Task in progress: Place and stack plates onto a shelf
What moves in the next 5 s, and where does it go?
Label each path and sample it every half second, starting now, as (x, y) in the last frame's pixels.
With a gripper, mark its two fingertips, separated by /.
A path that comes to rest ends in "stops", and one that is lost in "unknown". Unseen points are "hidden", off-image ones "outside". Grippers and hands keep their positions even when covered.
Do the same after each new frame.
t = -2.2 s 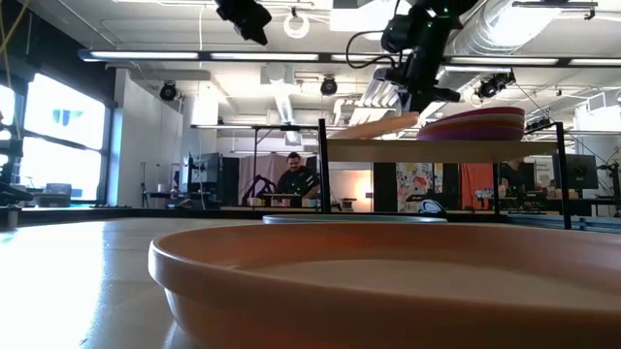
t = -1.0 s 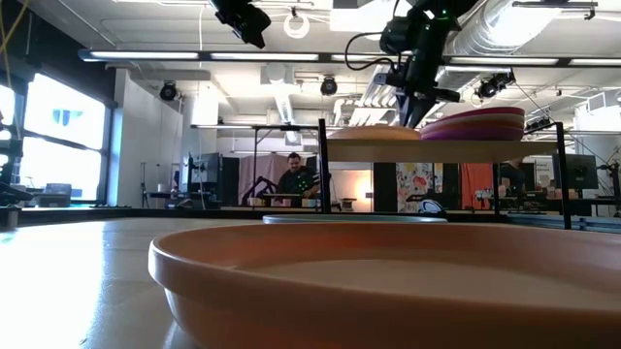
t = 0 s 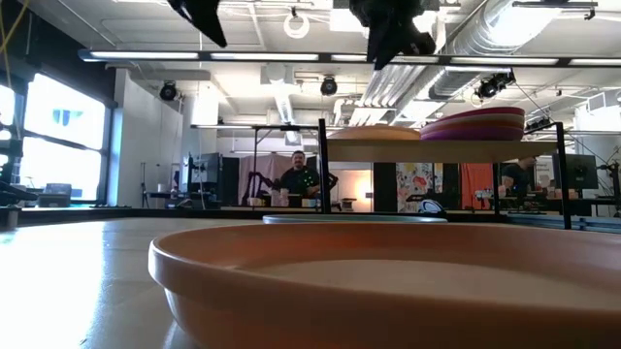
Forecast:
pale green plate: (355, 225) (355, 225) (355, 225) (355, 225) (355, 225) (354, 225) (355, 219) (367, 187) (362, 82) (369, 101) (376, 119)
robot's left gripper: (222, 42)/(227, 46) (205, 40)/(207, 30) (171, 29)/(170, 13) (148, 17)/outside (145, 15)/outside (148, 16)/outside (151, 17)/outside (151, 17)/outside (151, 17)/outside (165, 24)/(163, 9) (187, 48)/(189, 39)
robot's right gripper: (371, 65)/(376, 71) (357, 3)/(362, 13) (374, 48)/(373, 58) (373, 151)/(370, 152) (390, 205)/(385, 202) (400, 240)/(395, 235) (392, 245)/(391, 244) (378, 173)/(378, 173) (374, 63)/(374, 63) (365, 66)/(365, 66) (379, 112)/(379, 112)

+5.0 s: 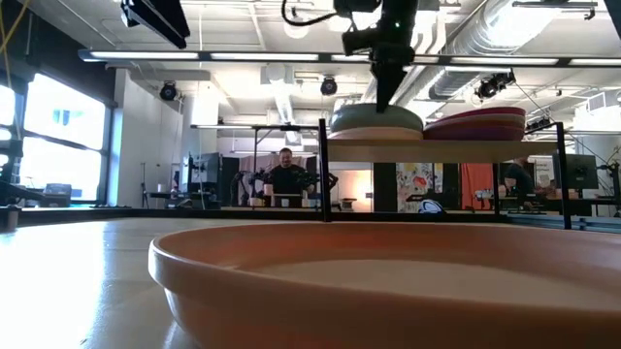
robot's left gripper: (187, 48)/(189, 39) (194, 61)/(199, 55) (195, 64)/(201, 58) (185, 61)/(189, 52) (138, 50)/(132, 33) (21, 95)/outside outside outside outside outside (87, 135)/(87, 135)
robot's right gripper: (379, 112)/(379, 112) (378, 117)/(378, 117) (379, 117)/(379, 117) (382, 91)/(383, 93) (383, 43)/(384, 52) outside/(396, 9) outside outside outside outside outside

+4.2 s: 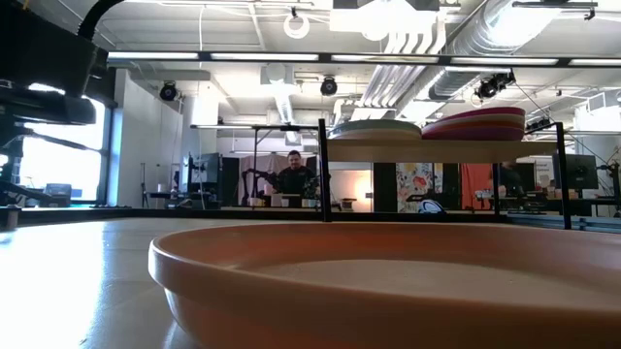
beige plate: hidden hidden (170, 88) (204, 90) (246, 87) (266, 73) (283, 61) (290, 59) (303, 60) (341, 68) (365, 94)
robot's left gripper: outside outside (140, 103)/(140, 103) (202, 79)/(202, 79) (216, 74)/(216, 74) (232, 65)/(232, 65) (247, 56)/(247, 56) (250, 54)/(251, 54) (262, 49)/(268, 46) (264, 32)/(271, 27) (264, 32)/(271, 28)
robot's right gripper: outside outside outside (358, 19)/(364, 24) (335, 32)/(343, 35) (322, 34)/(329, 38) (321, 39)/(328, 43) (327, 44)/(327, 44) (335, 53)/(335, 53) (368, 56)/(368, 56) (392, 100)/(392, 100)

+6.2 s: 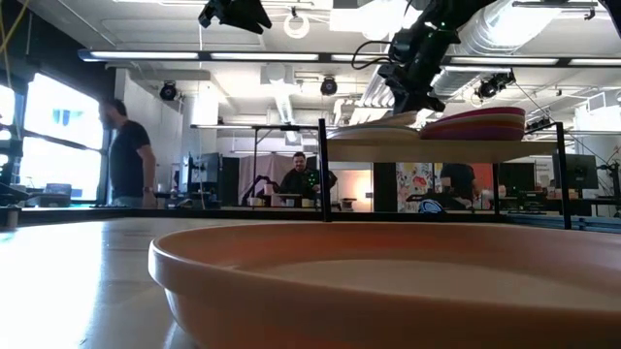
salmon orange plate: (400, 288) (400, 288) (400, 288) (400, 288) (400, 288) (400, 288) (395, 287) (374, 275) (342, 246) (321, 173) (316, 98)
robot's left gripper: (264, 32)/(271, 28) (262, 35)/(269, 31) (258, 60)/(264, 54) (254, 86)/(261, 78) (247, 127)/(254, 119) (264, 175)/(274, 164) (269, 235)/(282, 228) (275, 250)/(282, 247) (278, 245)/(278, 245) (283, 160)/(283, 160) (283, 94)/(283, 94)
robot's right gripper: (394, 124)/(395, 126) (393, 116)/(401, 121) (392, 84)/(399, 92) (392, 40)/(401, 52) outside/(418, 15) outside outside outside outside outside (400, 25)/(411, 34)

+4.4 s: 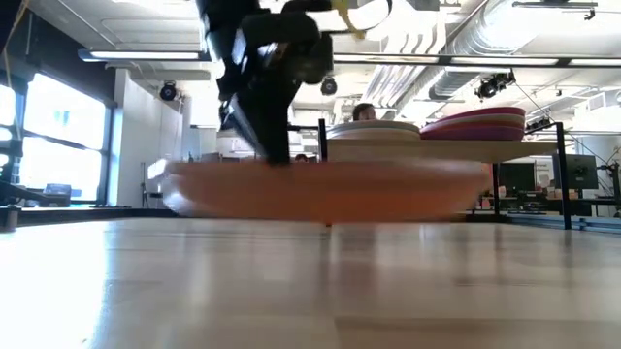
salmon orange plate: (322, 191) (316, 100) (314, 89) (334, 70) (338, 67) (345, 68) (363, 87) (372, 101) (372, 113) (374, 121) (374, 123)
robot's left gripper: (283, 180)/(283, 180) (283, 102)/(283, 102) (280, 86)/(280, 86) (298, 71)/(298, 71) (300, 70)/(300, 69) (307, 68)/(312, 62) (298, 49)/(304, 41) (292, 47)/(299, 39) (290, 51)/(296, 44) (288, 55)/(294, 48) (286, 57)/(292, 50)
robot's right gripper: outside (406, 16)/(416, 26) (367, 36)/(377, 45) (367, 49)/(377, 56) (371, 55)/(372, 56) (374, 62)/(374, 62) (393, 81)/(393, 81) (398, 109)/(398, 109) (397, 114)/(397, 114) (399, 118)/(400, 119) (394, 111)/(402, 116)

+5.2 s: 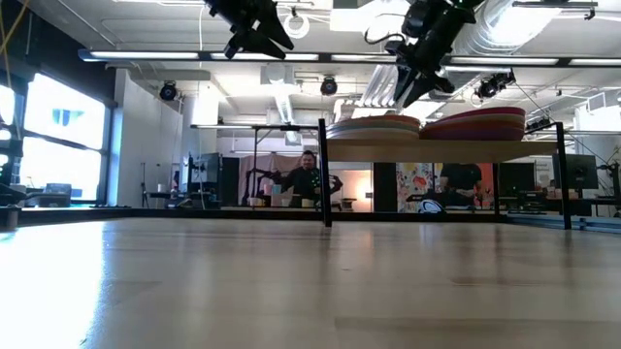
robot's left gripper: (286, 57)/(292, 50) (257, 39)/(262, 33) (206, 32)/(209, 25) (178, 62)/(179, 56) (178, 106)/(178, 102) (177, 133)/(177, 132) (175, 142)/(175, 140) (176, 141)/(175, 140) (173, 103)/(172, 100) (172, 95)/(170, 91) (172, 95)/(170, 91)
robot's right gripper: (394, 101)/(401, 107) (389, 86)/(395, 93) (395, 61)/(398, 71) (422, 49)/(420, 64) (458, 83)/(452, 97) (473, 121)/(467, 133) (479, 141)/(473, 151) (480, 143)/(474, 153) (481, 113)/(473, 124) (488, 76)/(479, 88) (488, 77)/(479, 88)

